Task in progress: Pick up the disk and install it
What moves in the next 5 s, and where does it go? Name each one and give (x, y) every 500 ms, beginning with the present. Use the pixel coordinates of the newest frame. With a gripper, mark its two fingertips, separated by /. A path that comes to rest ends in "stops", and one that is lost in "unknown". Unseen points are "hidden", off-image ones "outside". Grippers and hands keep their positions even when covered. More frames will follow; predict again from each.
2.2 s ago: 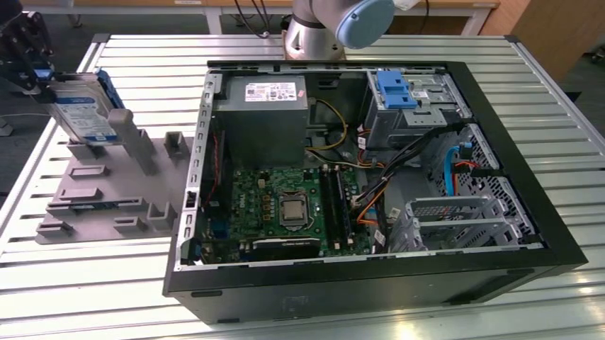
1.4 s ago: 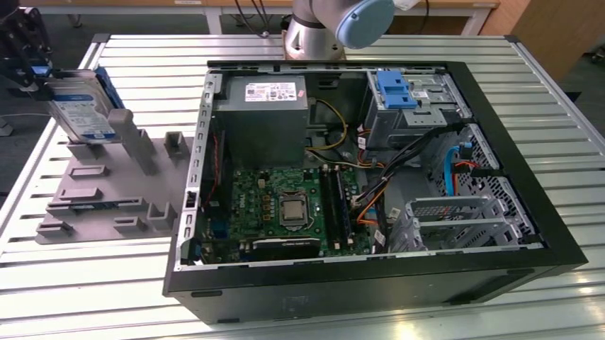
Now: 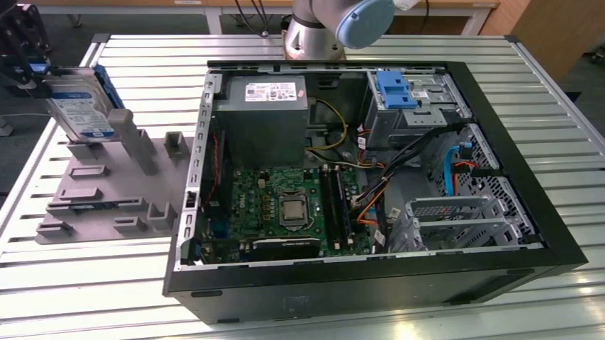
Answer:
hard disk in blue caddy: (87, 106) (86, 105) (86, 104) (85, 103) (84, 102) (83, 100) (82, 99) (81, 97) (80, 95) stops
gripper: (54, 88)/(47, 100) (54, 87)/(47, 99) (53, 86)/(46, 98) (52, 85)/(45, 97) (51, 83)/(44, 96) (50, 82)/(43, 94) (49, 81)/(41, 93) (47, 79)/(40, 91) (46, 76)/(38, 88) stops

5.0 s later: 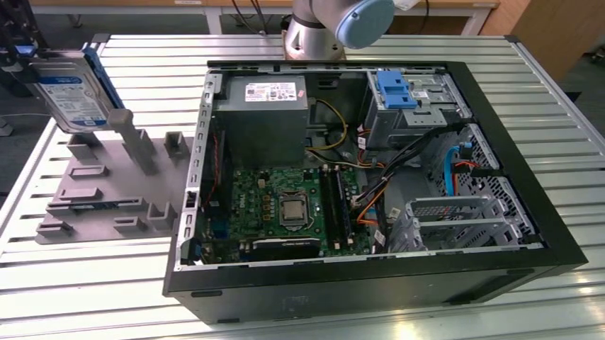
hard disk in blue caddy: (78, 92) (77, 92) (77, 91) (76, 90) (75, 88) (73, 86) (72, 84) (70, 82) (69, 79) (67, 76) (66, 74)
gripper: (43, 73)/(35, 85) (43, 72)/(35, 84) (42, 71)/(34, 83) (41, 70)/(33, 82) (40, 69)/(32, 81) (38, 66)/(30, 79) (36, 64)/(28, 76) (34, 60)/(25, 73) (32, 58)/(23, 70) (30, 55)/(21, 67) (28, 52)/(19, 65)

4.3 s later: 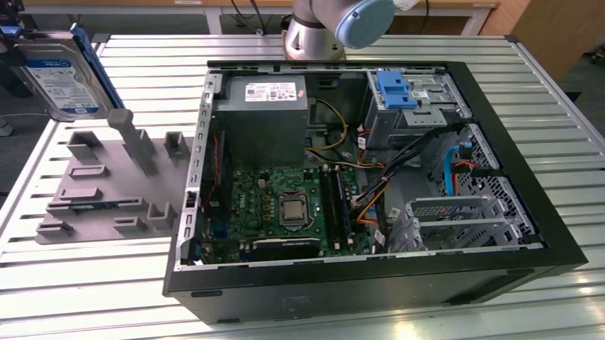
hard disk in blue caddy: (68, 77) (67, 75) (65, 73) (64, 71) (62, 68) (60, 66) (58, 64) (57, 61) (55, 59) (54, 57) (52, 54)
gripper: (30, 56)/(22, 68) (28, 53)/(20, 65) (27, 51)/(18, 63) (25, 49)/(16, 61) (23, 46)/(14, 58) (21, 43)/(11, 55) (19, 41)/(9, 53) (17, 37)/(7, 50) (15, 35)/(5, 47) (13, 32)/(3, 44) (11, 30)/(1, 42)

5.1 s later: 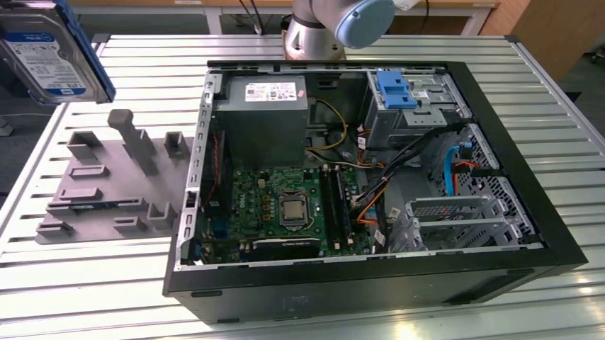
hard disk in blue caddy: (52, 54) (51, 52) (49, 50) (48, 49) (47, 47) (46, 45) (44, 43) (43, 41) (42, 39) stops
gripper: (11, 30)/(0, 42) (9, 27)/outside (7, 25)/outside (5, 22)/outside (3, 20)/outside (2, 17)/outside outside outside stops

